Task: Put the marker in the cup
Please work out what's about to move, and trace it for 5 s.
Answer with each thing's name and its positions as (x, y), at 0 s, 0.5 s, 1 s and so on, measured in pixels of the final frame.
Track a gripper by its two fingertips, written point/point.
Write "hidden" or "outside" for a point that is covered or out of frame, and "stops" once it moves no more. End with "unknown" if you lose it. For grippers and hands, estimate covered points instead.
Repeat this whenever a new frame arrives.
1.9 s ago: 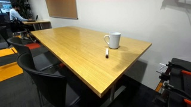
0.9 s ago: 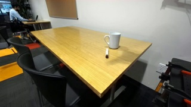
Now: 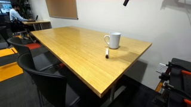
gripper: (123, 5)/outside (122, 10)/(105, 3) (119, 21)/(103, 15) (118, 32)/(104, 27) (117, 37)/(104, 32) (115, 41)/(102, 37) (115, 47)/(103, 43) (115, 51)/(103, 48) (112, 53)/(104, 51) (109, 53)/(105, 52) (108, 53)/(106, 52)

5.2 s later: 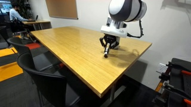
white marker with black cap: (107, 50) (104, 43) (101, 35) (101, 28) (106, 23) (113, 21) (118, 22) (120, 22) (117, 24) (114, 27) hidden
gripper: (108, 52)/(106, 52) (103, 47)/(101, 47) (102, 36)/(99, 36) (102, 29)/(100, 28) (108, 23)/(105, 22) (114, 21)/(112, 21) (120, 22)/(117, 21) (121, 22)/(119, 21) (118, 24)/(116, 24) (116, 26)/(114, 26) (117, 28)/(110, 27)

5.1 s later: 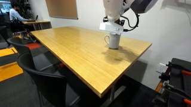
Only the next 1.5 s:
gripper: (117, 28)/(110, 27) (116, 22)/(105, 20) (111, 15)/(99, 10) (107, 13)/(95, 7)

